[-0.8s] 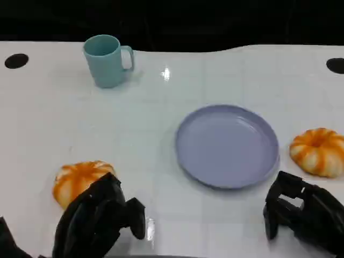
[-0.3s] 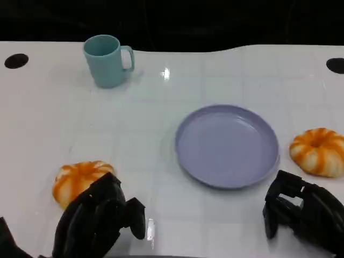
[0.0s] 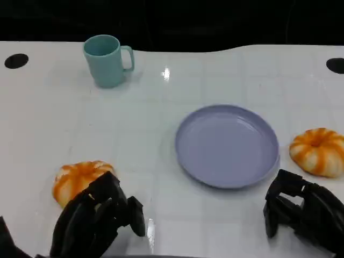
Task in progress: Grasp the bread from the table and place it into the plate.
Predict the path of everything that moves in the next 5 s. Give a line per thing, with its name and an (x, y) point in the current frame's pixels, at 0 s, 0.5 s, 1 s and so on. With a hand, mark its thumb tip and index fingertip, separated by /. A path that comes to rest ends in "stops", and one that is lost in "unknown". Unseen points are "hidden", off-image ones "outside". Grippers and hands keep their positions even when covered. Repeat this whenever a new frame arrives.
orange-striped round bread: (84, 187) (84, 187) (84, 187) (84, 187) (84, 187) (85, 185) (92, 182) (94, 182) (105, 161) (141, 131) (188, 129)
left robot hand: (142, 235)/(126, 207) (146, 219)/(140, 186) (135, 216)/(147, 164) (103, 195)/(129, 161) (82, 203)/(116, 166) (77, 200)/(112, 164) (82, 198)/(110, 167) (84, 198)/(109, 170) (95, 178)/(121, 149) (130, 150)/(155, 117) (178, 147)/(202, 116)

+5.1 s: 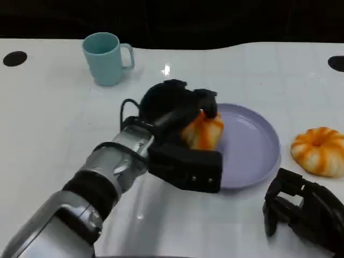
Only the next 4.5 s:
orange-striped round bread: (197, 130) (221, 139) (234, 146) (233, 149) stops
left robot hand: (188, 147)/(212, 117) (210, 155)/(234, 128) (210, 159)/(245, 115) (214, 155)/(245, 99) (208, 156)/(233, 93) (186, 171)/(204, 117) (170, 193)/(173, 159) (156, 223)/(147, 188) (149, 240)/(137, 199) (147, 244)/(135, 201)
right robot hand: (270, 236)/(267, 210) (270, 237)/(268, 210) (270, 237)/(267, 210) (269, 236)/(267, 210) (269, 236)/(266, 210) (269, 236)/(266, 210) (270, 238)/(267, 211) (270, 240)/(267, 213) (272, 242)/(268, 214) (273, 243)/(269, 216)

